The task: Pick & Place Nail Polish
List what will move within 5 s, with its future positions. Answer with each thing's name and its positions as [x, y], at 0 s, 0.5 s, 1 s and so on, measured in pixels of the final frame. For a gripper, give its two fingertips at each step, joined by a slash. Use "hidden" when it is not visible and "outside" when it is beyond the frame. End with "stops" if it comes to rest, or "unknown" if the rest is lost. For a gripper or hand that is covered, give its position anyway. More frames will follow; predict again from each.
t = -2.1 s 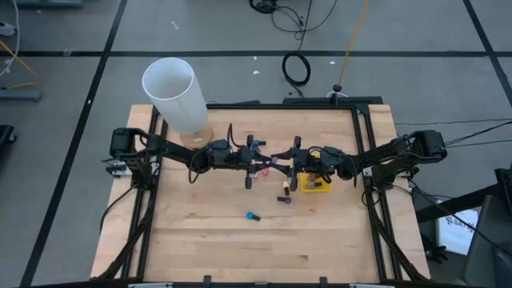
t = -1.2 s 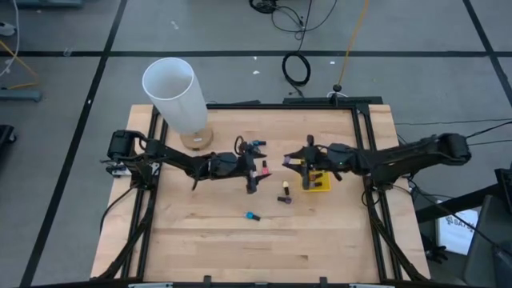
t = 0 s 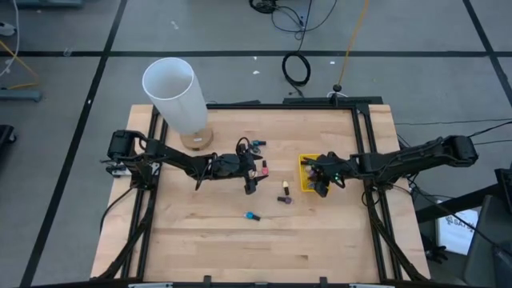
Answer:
pale pink nail polish bottle: [254, 171] [254, 171] [254, 171] [254, 171] [254, 171] [254, 171] [254, 176] [254, 180] stops
robot's left gripper: [264, 159]/[269, 176] [264, 159]/[268, 176] [263, 159]/[268, 176] [252, 147]/[260, 162] [245, 138]/[252, 153] [253, 142]/[255, 158] [250, 151]/[251, 167] [247, 148]/[252, 162] [259, 126]/[265, 142] [261, 128]/[265, 144] [261, 132]/[264, 143]
robot's right gripper: [308, 178]/[310, 174] [308, 178]/[310, 174] [305, 180]/[309, 172] [296, 172]/[298, 162] [295, 168]/[296, 157] stops

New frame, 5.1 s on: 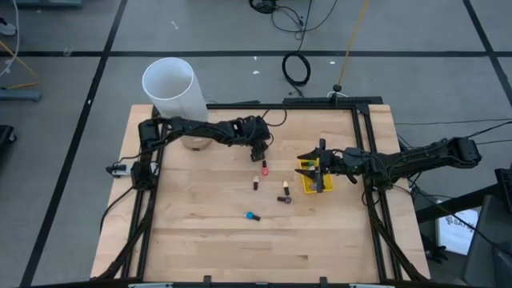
robot's left gripper: [262, 134]/[264, 145] [255, 142]/[259, 152] [250, 159]/[252, 170] [244, 167]/[246, 178] [237, 166]/[239, 177] [242, 169]/[243, 180] [241, 169]/[242, 180] [242, 169]/[242, 180] [242, 171]/[242, 179] [243, 173]/[243, 175] [262, 165]/[262, 167]

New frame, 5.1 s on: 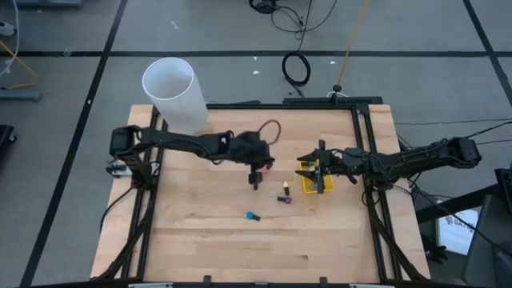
gray-blue nail polish bottle: hidden [293, 158] [298, 160] [300, 158] [300, 158] [299, 159] [302, 165] [309, 172] [313, 176] [315, 178] [316, 180]
robot's left gripper: [271, 161]/[271, 163] [294, 158]/[294, 160] [302, 162]/[301, 164] [300, 159]/[300, 161] [300, 159]/[300, 161] [299, 150]/[300, 160] [285, 138]/[291, 159] [261, 136]/[269, 153] stops
robot's right gripper: [295, 170]/[296, 160] [295, 171]/[296, 160] [290, 169]/[293, 156] [289, 165]/[292, 150] [290, 161]/[291, 154] [290, 161]/[291, 155] [296, 160]/[297, 154] [308, 179]/[309, 175] [315, 183]/[316, 179] stops

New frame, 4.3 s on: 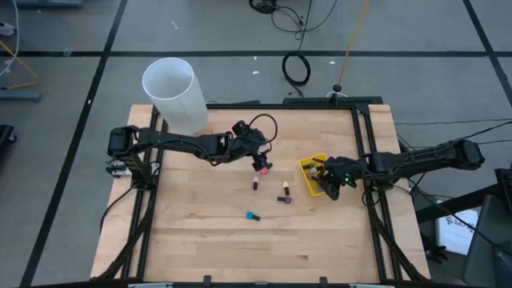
robot's left gripper: [260, 132]/[269, 149] [259, 133]/[268, 150] [258, 133]/[268, 150] [258, 134]/[267, 150] [256, 134]/[265, 151] [252, 132]/[260, 148] [251, 145]/[258, 161] [253, 180]/[253, 199] [255, 203]/[250, 222] [258, 206]/[253, 225] [256, 209]/[251, 225]
robot's right gripper: [319, 184]/[320, 181] [315, 186]/[318, 178] [328, 173]/[332, 166] [340, 177]/[342, 175] [331, 182]/[333, 181] [330, 186]/[331, 184] [329, 183]/[329, 181] [312, 171]/[312, 169] [312, 173]/[312, 171] [314, 179]/[314, 176] [315, 179]/[314, 177]

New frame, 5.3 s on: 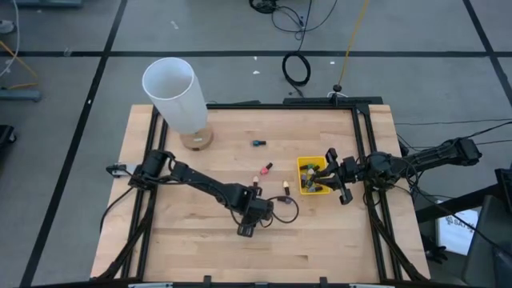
bright blue nail polish bottle: hidden hidden hidden [303, 186] [306, 174] [310, 162] [310, 160] [309, 160] [308, 161] [306, 167] [305, 174]
robot's left gripper: [255, 213]/[253, 222] [255, 218]/[255, 220] [278, 216]/[278, 218] [306, 189]/[305, 192] [313, 165]/[313, 168] [312, 158]/[312, 160] [312, 159]/[312, 161] [311, 162]/[311, 164] [312, 163]/[312, 167] [303, 150]/[307, 169] [268, 152]/[275, 166]
robot's right gripper: [314, 180]/[314, 177] [314, 180]/[313, 177] [312, 176]/[311, 173] [309, 174]/[309, 172] [309, 166]/[310, 162] [307, 169]/[309, 155] [300, 168]/[302, 154] [300, 166]/[301, 157] [300, 165]/[301, 159] [299, 165]/[300, 160] [307, 174]/[308, 170]

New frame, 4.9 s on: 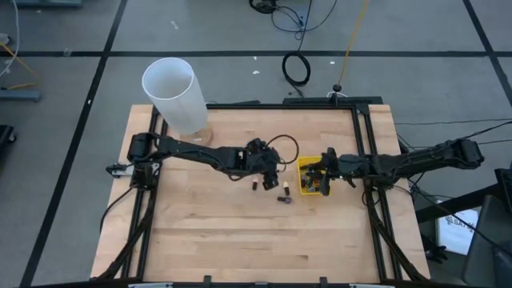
robot's left gripper: [273, 153]/[279, 169] [266, 148]/[274, 161] [266, 149]/[274, 161] [264, 156]/[272, 169] [264, 159]/[272, 171] [264, 158]/[271, 169] [267, 163]/[268, 166] [277, 161]/[278, 163] [304, 163]/[304, 165] [296, 159]/[296, 161] [295, 163]/[295, 165]
robot's right gripper: [305, 173]/[306, 168] [308, 176]/[310, 170] [305, 177]/[307, 171] [304, 176]/[305, 170] [304, 176]/[305, 170] [304, 176]/[305, 170] [304, 175]/[305, 170] [304, 176]/[305, 170] [307, 177]/[308, 172] [305, 175]/[306, 170] [297, 171]/[297, 161]

